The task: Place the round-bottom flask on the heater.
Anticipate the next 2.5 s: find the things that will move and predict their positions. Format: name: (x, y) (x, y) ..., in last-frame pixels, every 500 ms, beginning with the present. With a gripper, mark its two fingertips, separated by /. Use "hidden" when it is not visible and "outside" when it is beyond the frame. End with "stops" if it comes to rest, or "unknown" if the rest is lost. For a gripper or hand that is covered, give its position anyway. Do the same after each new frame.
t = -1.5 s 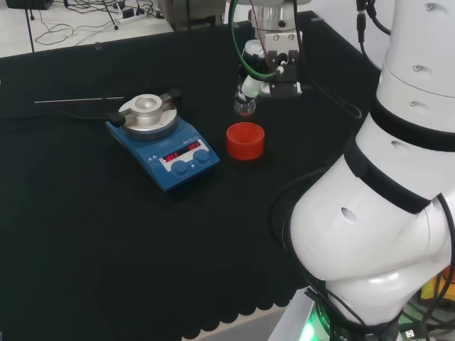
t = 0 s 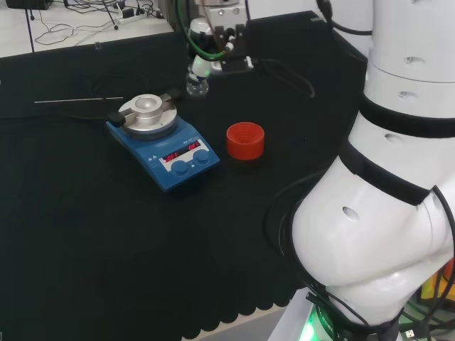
round-bottom glass flask: (197, 81) (175, 84) (154, 88) (141, 91) (143, 94) (144, 97)
robot gripper: (193, 78)/(196, 70) (171, 82)/(175, 72) (150, 85)/(153, 75) (137, 89)/(141, 78) (139, 91)/(142, 81) (140, 94)/(143, 83)

